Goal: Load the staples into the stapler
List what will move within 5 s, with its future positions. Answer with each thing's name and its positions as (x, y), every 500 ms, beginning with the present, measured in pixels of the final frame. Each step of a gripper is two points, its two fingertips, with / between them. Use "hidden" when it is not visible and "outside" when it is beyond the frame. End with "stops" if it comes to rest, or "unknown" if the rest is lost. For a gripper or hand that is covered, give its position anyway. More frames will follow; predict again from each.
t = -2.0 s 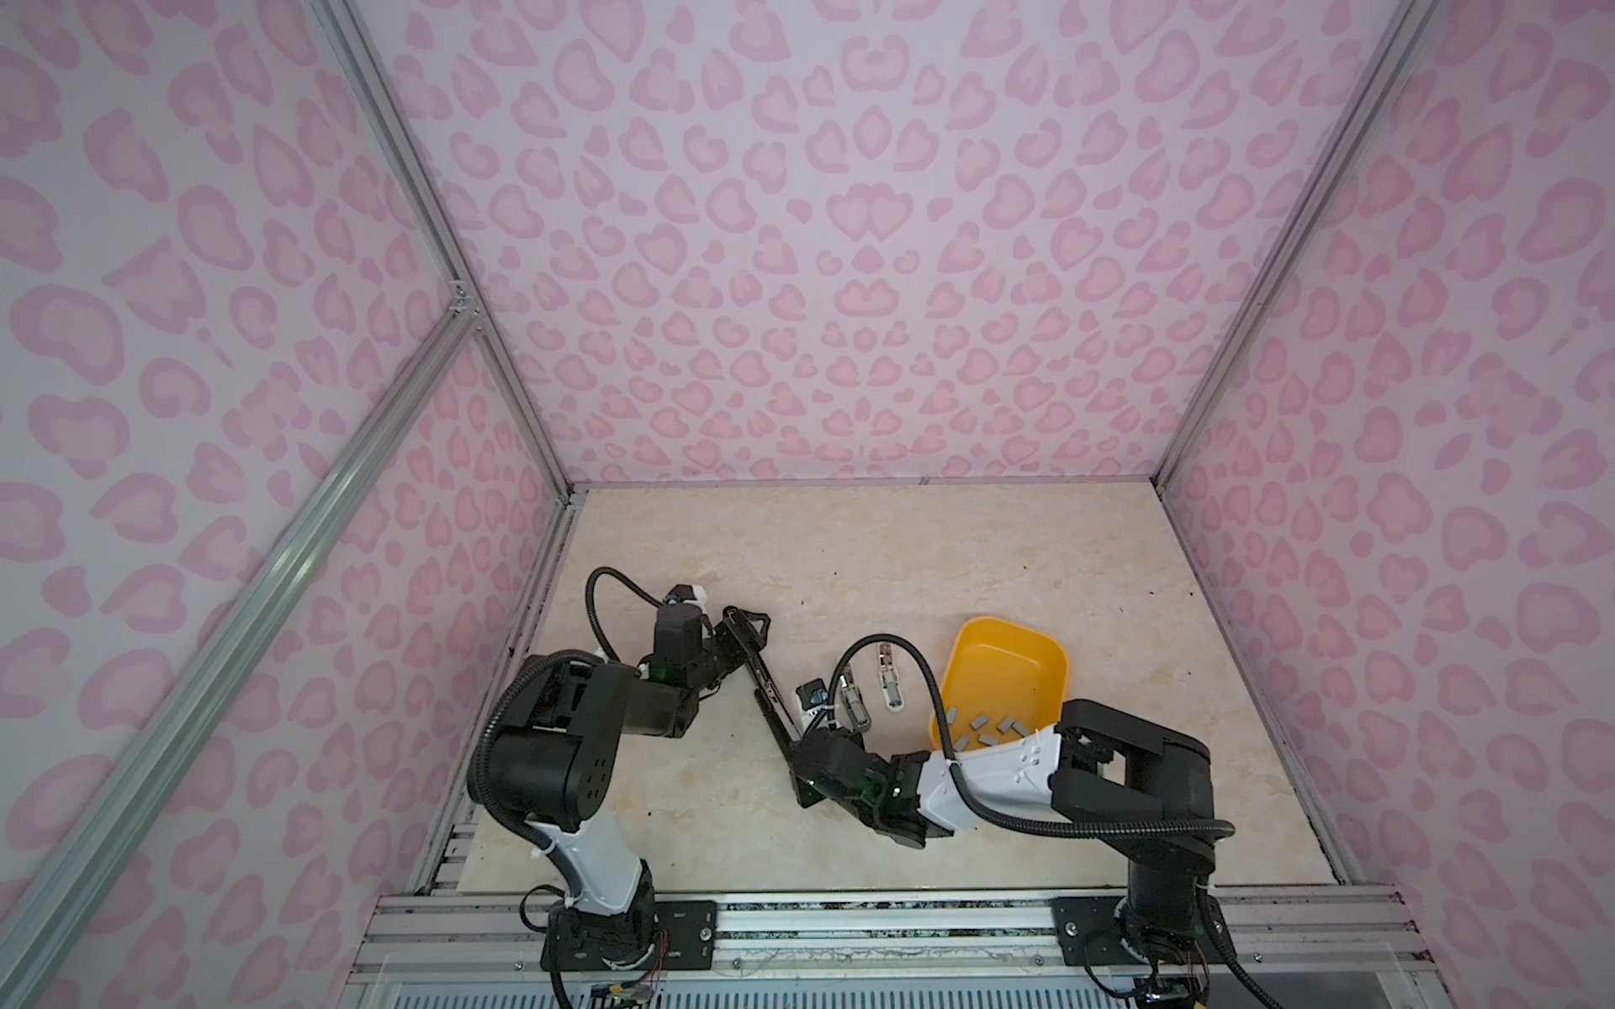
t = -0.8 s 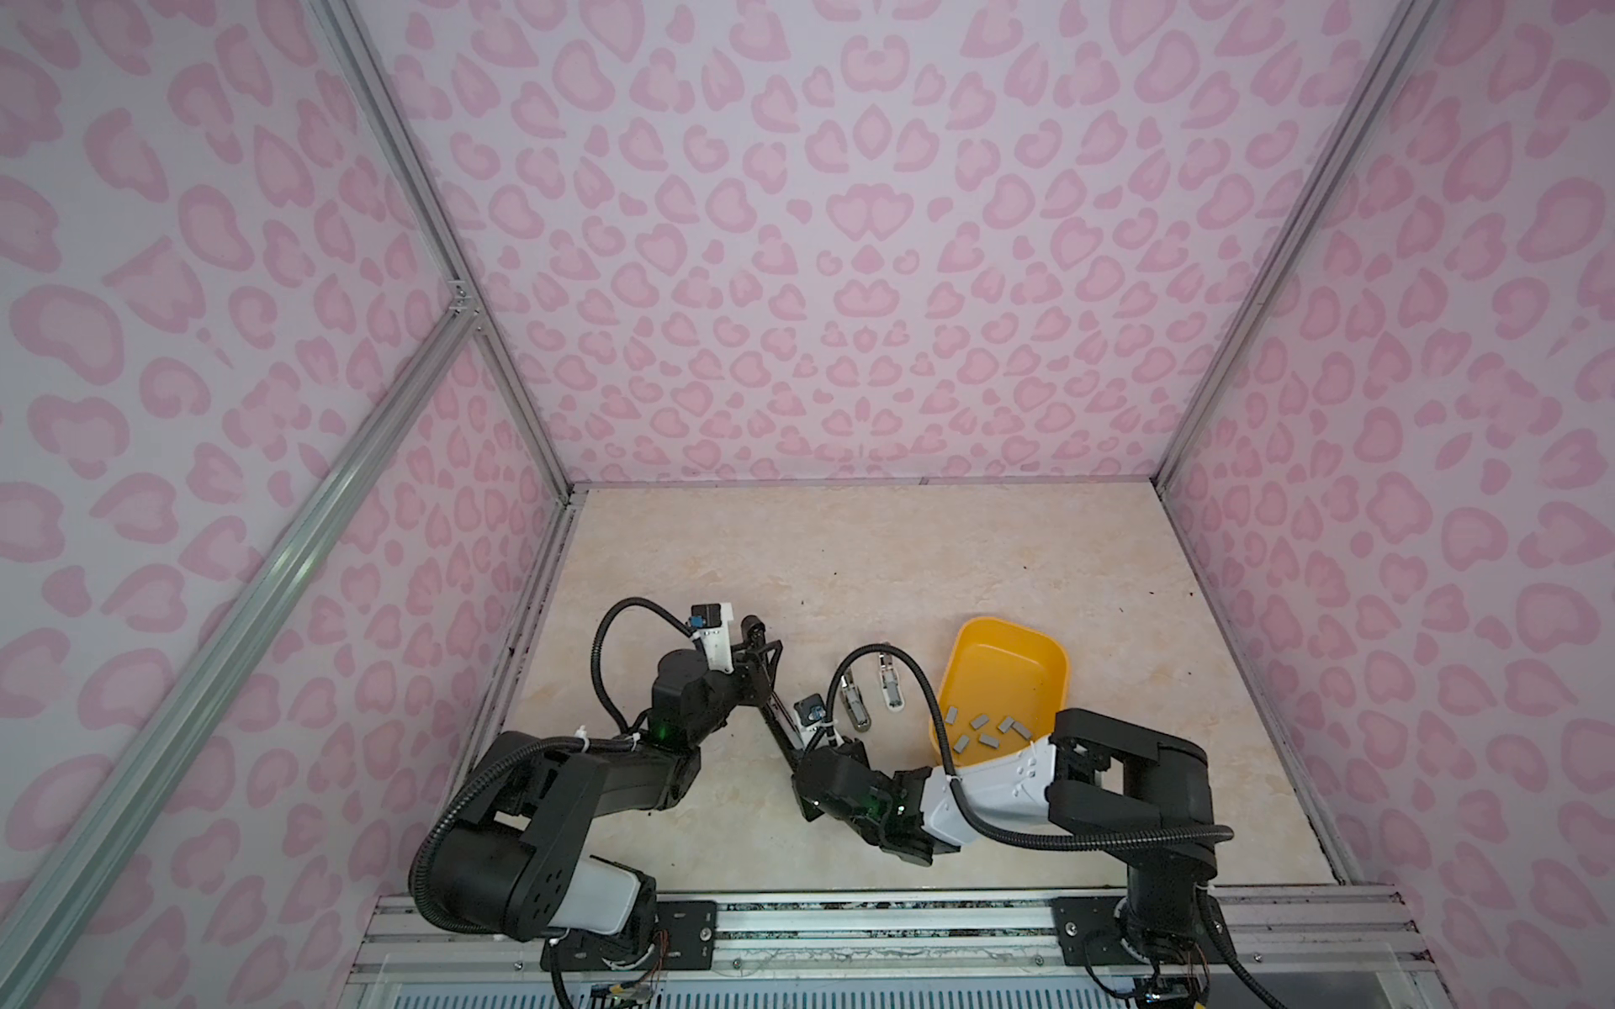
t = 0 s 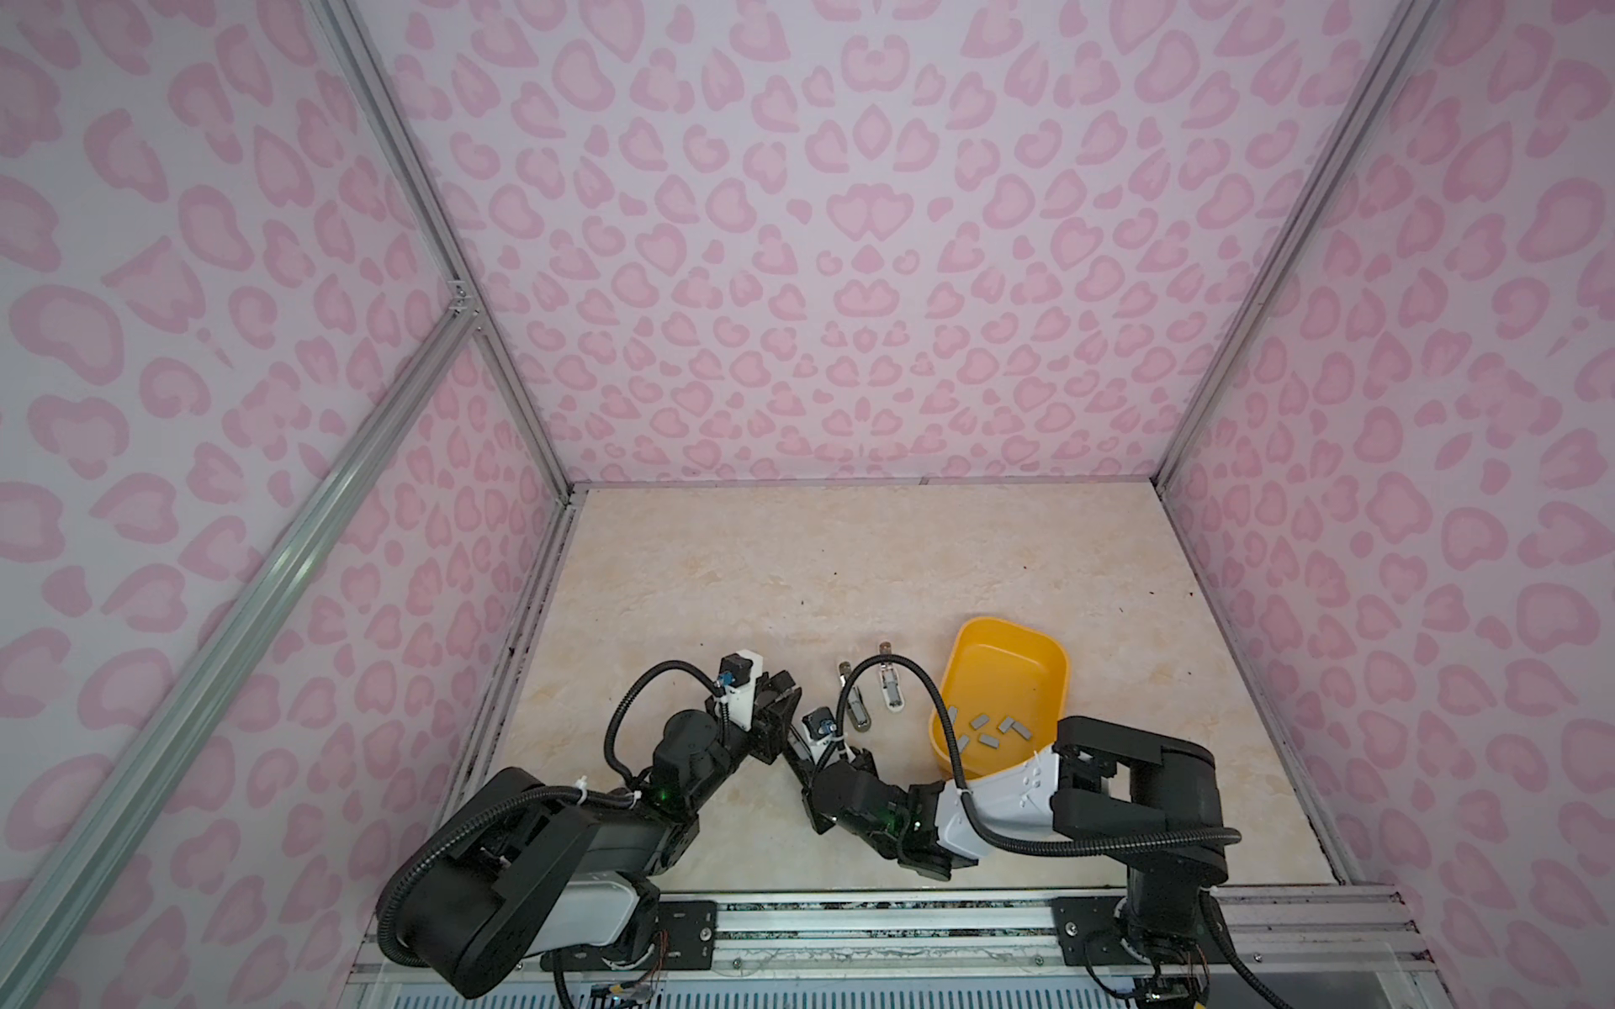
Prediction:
robot's left gripper: (772, 679)/(802, 694) (776, 692)/(815, 717) (770, 679)/(816, 710) (735, 661)/(793, 683) (744, 671)/(802, 680) (742, 681)/(799, 689) (745, 695)/(800, 704) (756, 703)/(810, 715) (742, 651)/(804, 658) (736, 630)/(799, 631) (755, 623)/(814, 626)
robot's right gripper: (802, 760)/(809, 756) (813, 750)/(820, 746) (815, 748)/(822, 744) (814, 749)/(822, 745) (807, 741)/(829, 729) (815, 720)/(827, 715) (809, 729)/(818, 725) (811, 730)/(820, 727) (827, 710)/(844, 703) (881, 733)/(897, 728) (902, 733)/(928, 727)

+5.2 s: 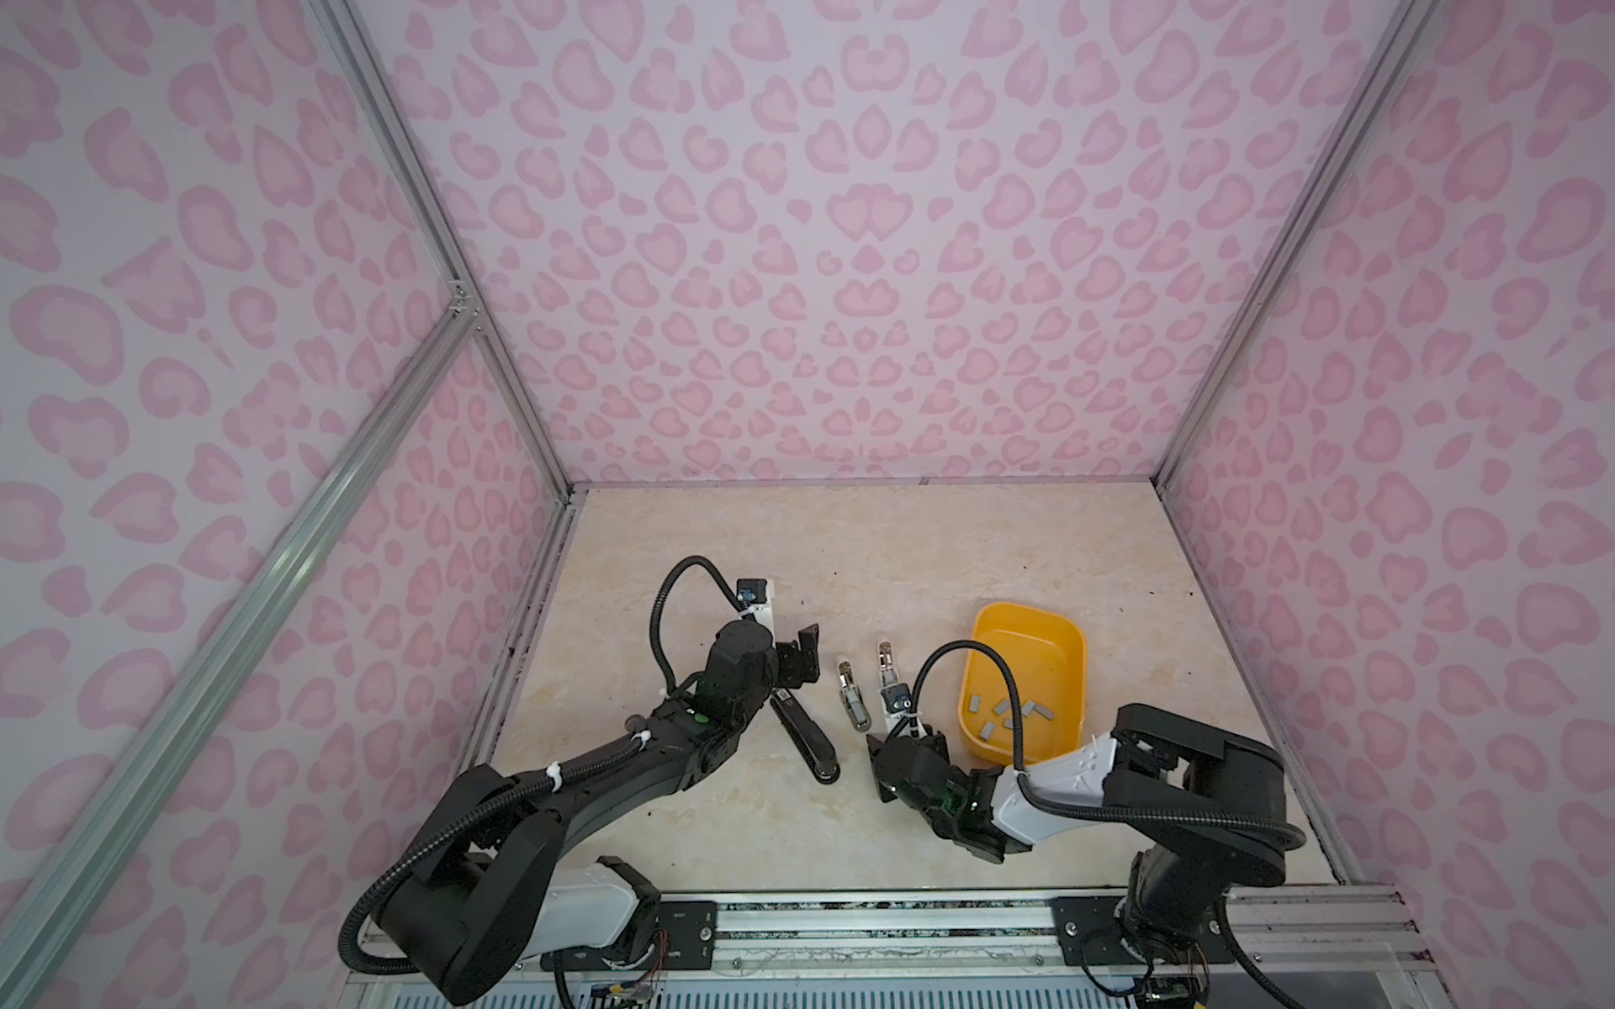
robot's left gripper: (761, 626)/(817, 628) (777, 626)/(822, 629) (773, 622)/(813, 623) (774, 619)/(810, 619) (809, 638)/(837, 645) (829, 672)/(850, 683) (839, 676)/(860, 691) stops
robot's right gripper: (869, 737)/(898, 726) (853, 723)/(877, 714) stops

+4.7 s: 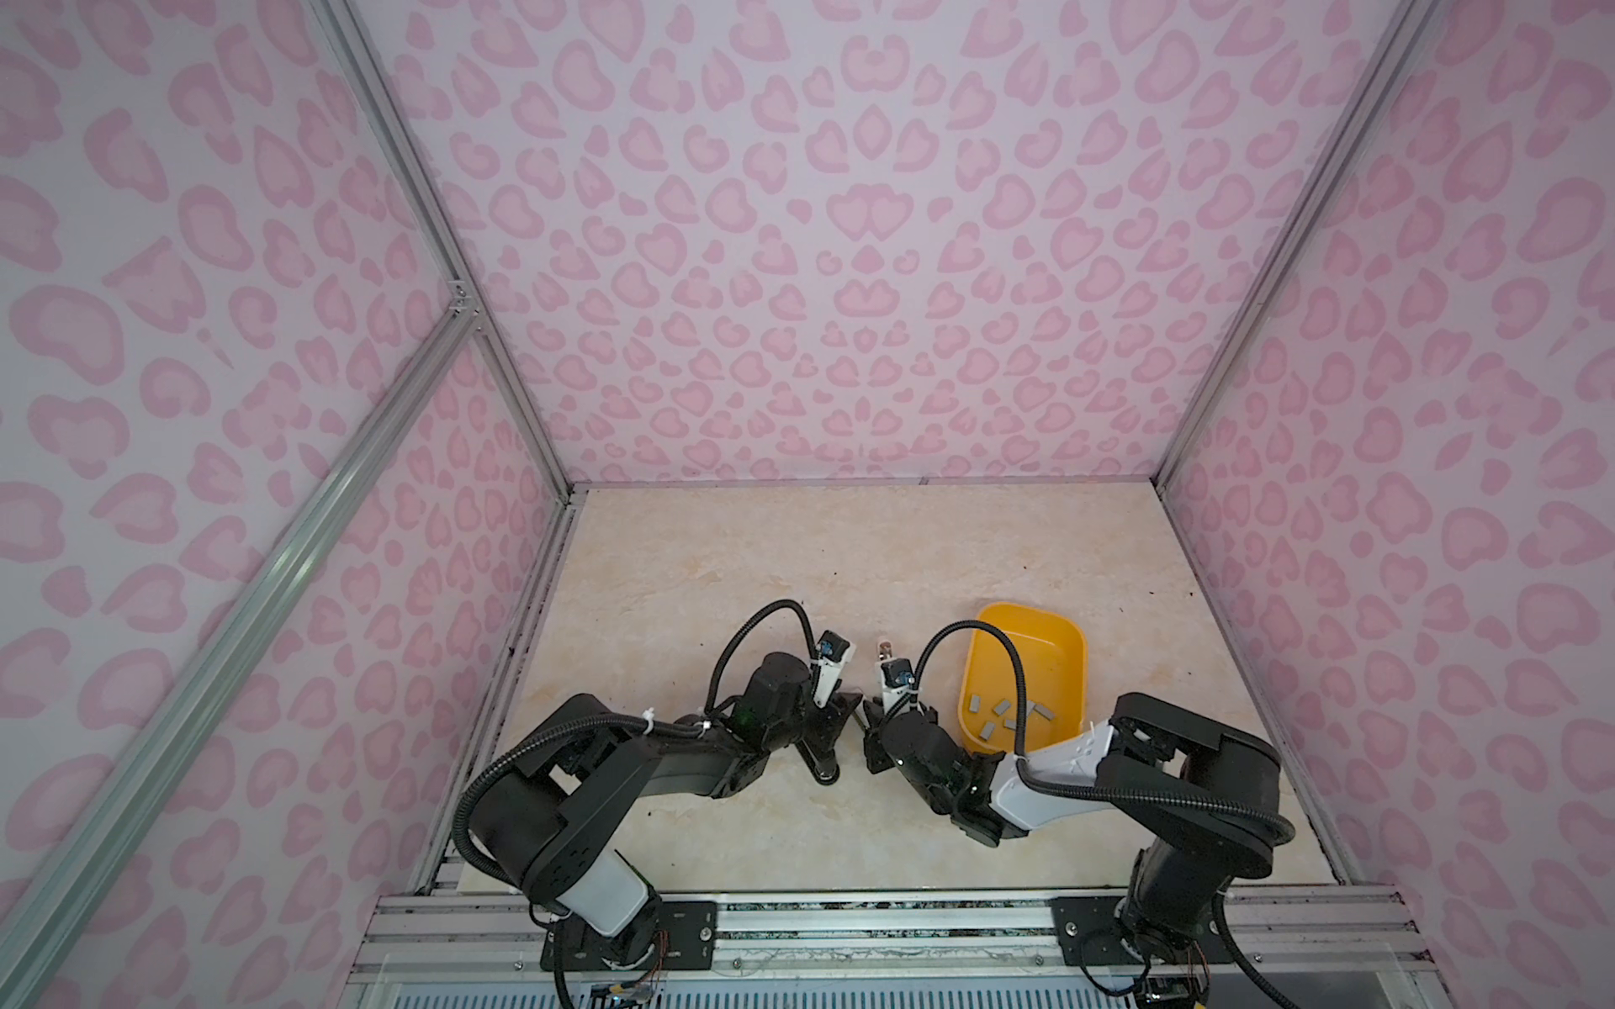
robot's left gripper: (843, 685)/(862, 699) (841, 685)/(860, 699) (833, 646)/(858, 661) (814, 625)/(851, 639) (794, 621)/(835, 633) (792, 617)/(833, 627) (789, 618)/(829, 626) (804, 611)/(841, 617) (835, 621)/(869, 630) (863, 649)/(891, 664) (865, 651)/(892, 667)
robot's right gripper: (866, 708)/(873, 705) (865, 707)/(873, 705) (875, 703)/(887, 698) (907, 730)/(923, 726) (917, 724)/(956, 717) (890, 715)/(924, 706) (882, 704)/(905, 698) stops

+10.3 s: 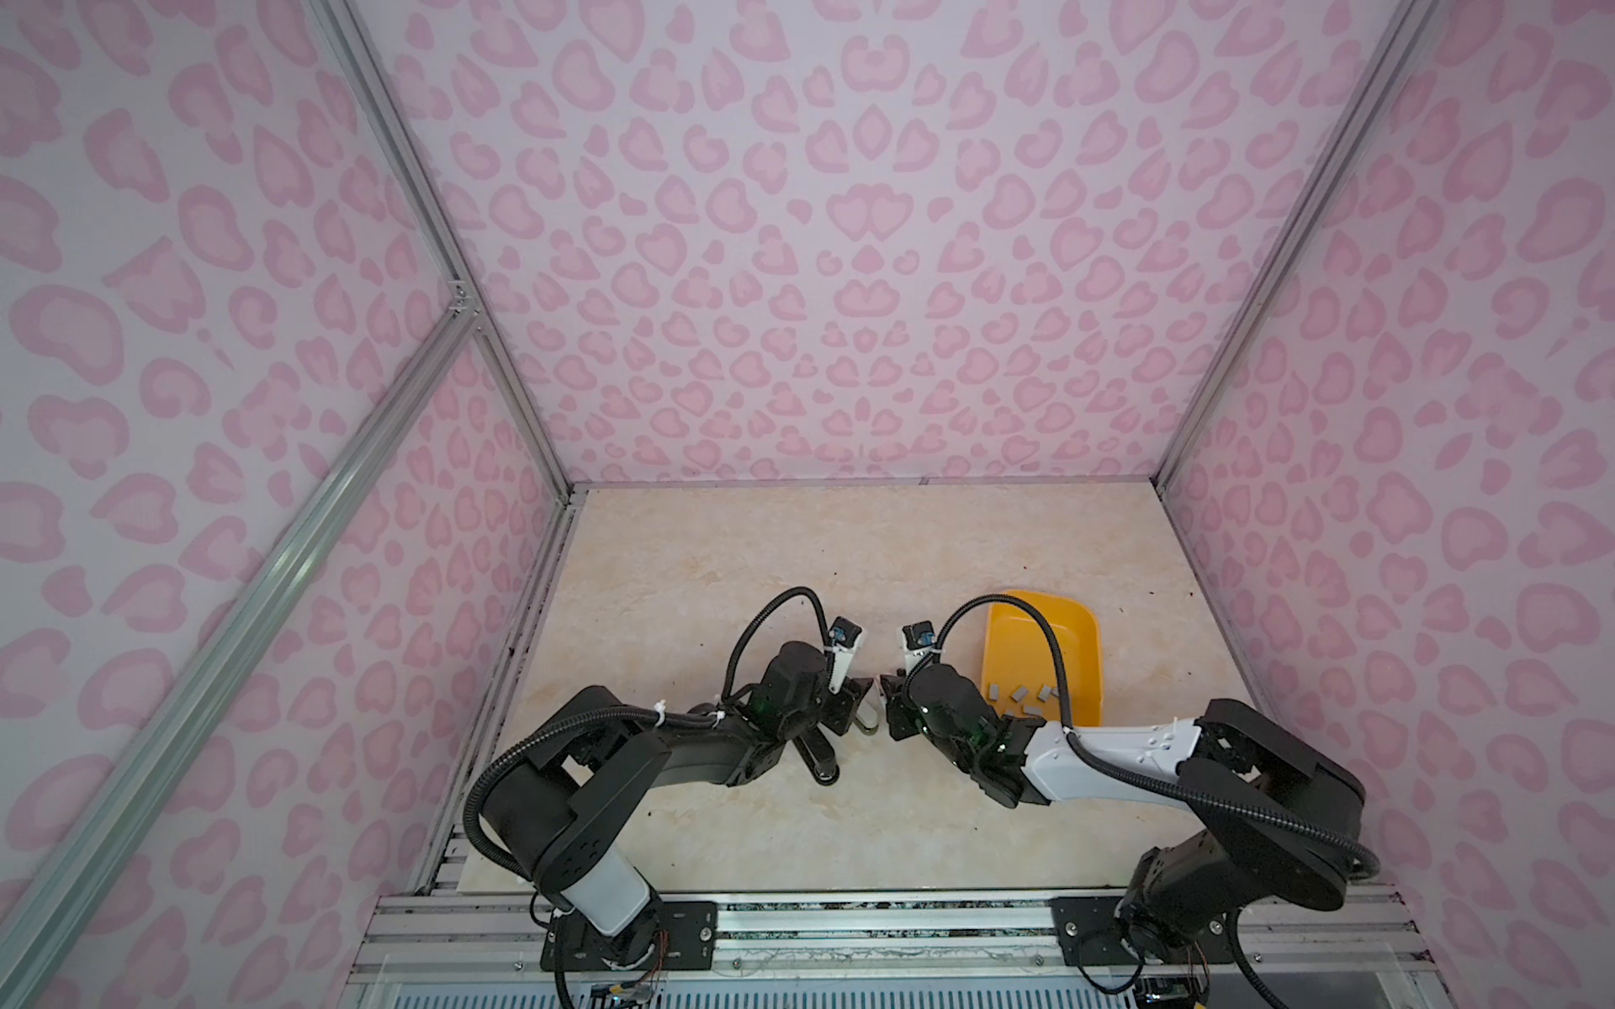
robot's left gripper: (851, 667)/(873, 683) (857, 666)/(878, 681) (859, 671)/(879, 686) (854, 666)/(867, 674) (852, 679)/(862, 687) (853, 680)/(862, 687) (854, 681)/(863, 687) (821, 647)/(835, 653) (791, 644)/(806, 648) stops
robot's right gripper: (882, 678)/(896, 674) (890, 687)/(901, 684) (892, 704)/(906, 699) (902, 693)/(915, 690) (903, 710)/(920, 705) (891, 708)/(912, 701) (903, 711)/(914, 708) (911, 693)/(920, 689) (938, 707)/(944, 700) (928, 719)/(933, 711) (911, 722)/(916, 711)

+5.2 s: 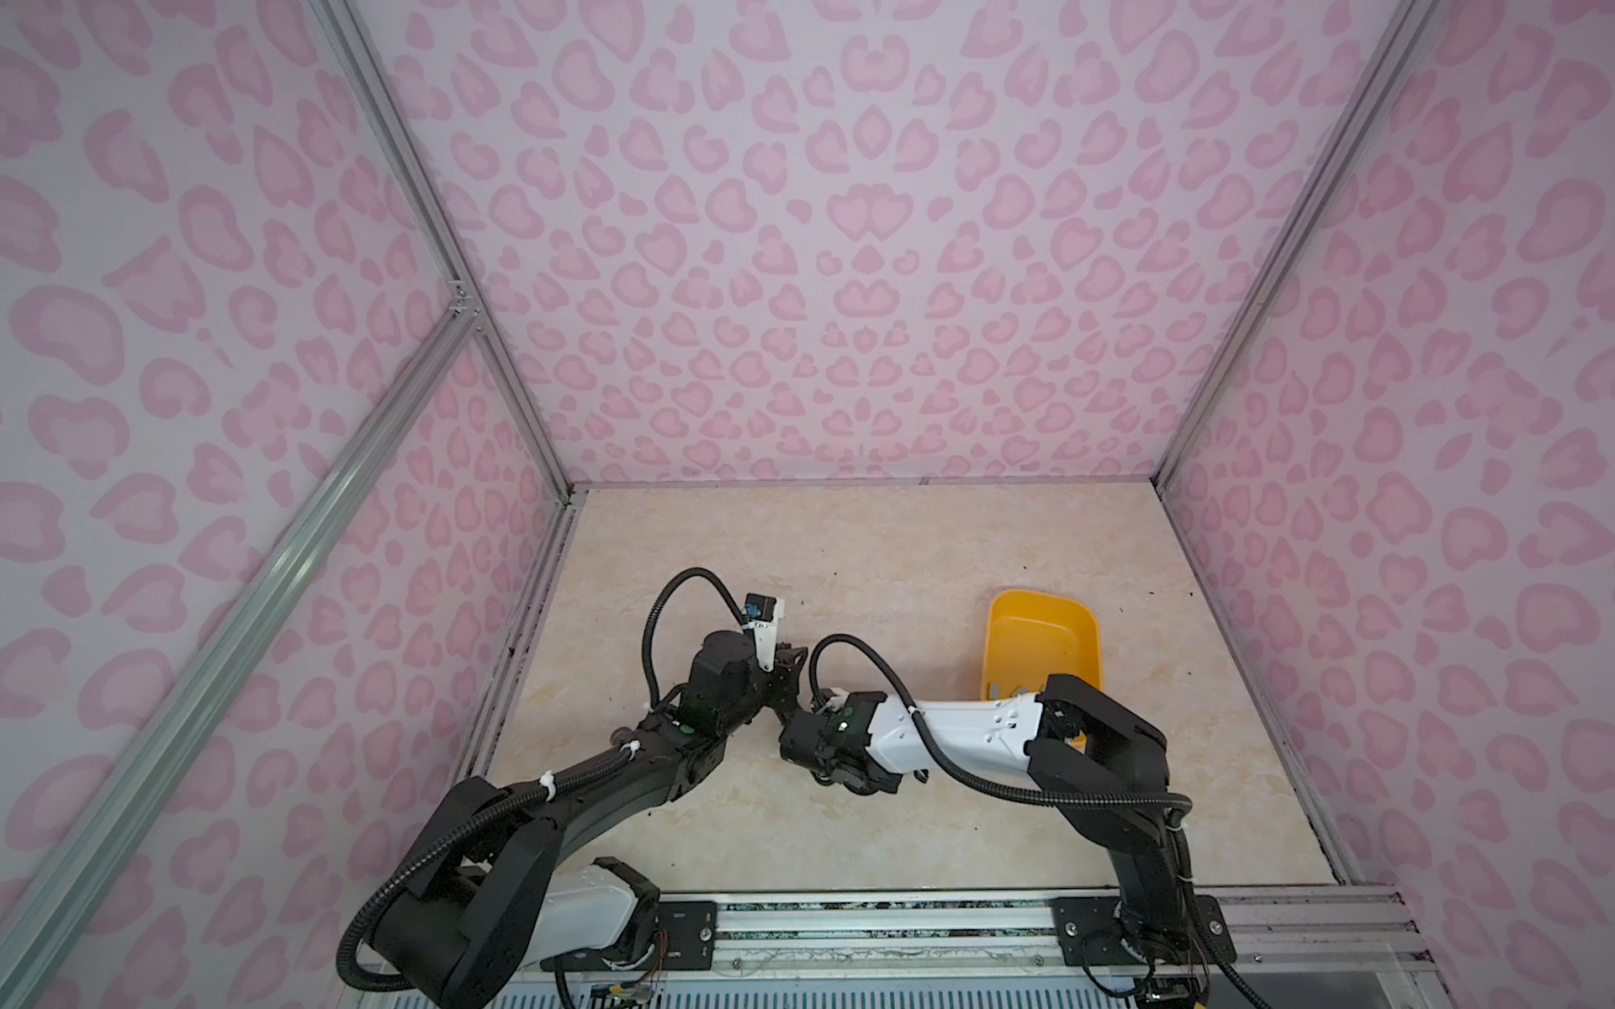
robot's left gripper: (792, 648)/(807, 652) (791, 647)/(805, 650) (792, 641)/(809, 646) (812, 663)/(827, 670) (816, 663)/(831, 672) (817, 663)/(832, 672) (818, 664)/(833, 673) (820, 665)/(834, 674) (815, 637)/(833, 644) (839, 669)/(855, 678) (858, 693)/(872, 706)
robot's right gripper: (905, 726)/(911, 711) (898, 732)/(906, 707) (904, 710)/(915, 702) (869, 705)/(878, 701) (875, 724)/(881, 721) (874, 705)/(882, 701) (871, 719)/(879, 715) (884, 738)/(890, 735) (879, 686)/(892, 682) (919, 678)/(932, 678) (923, 681)/(933, 681)

